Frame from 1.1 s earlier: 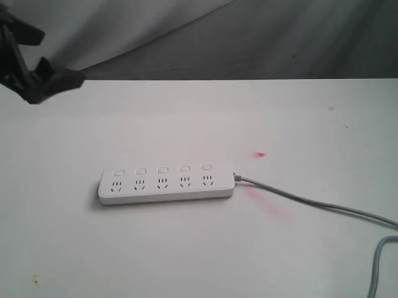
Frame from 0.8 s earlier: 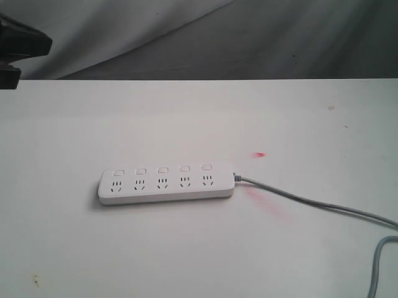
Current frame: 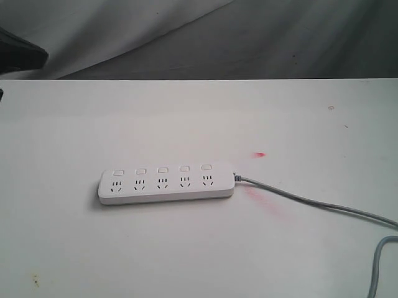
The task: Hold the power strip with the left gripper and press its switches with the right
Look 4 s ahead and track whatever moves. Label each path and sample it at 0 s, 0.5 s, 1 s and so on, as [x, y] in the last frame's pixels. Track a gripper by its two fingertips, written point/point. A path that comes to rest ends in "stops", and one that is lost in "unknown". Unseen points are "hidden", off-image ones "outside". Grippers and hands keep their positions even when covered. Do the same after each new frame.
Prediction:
robot's left gripper: [9, 47]/[10, 47] outside stops

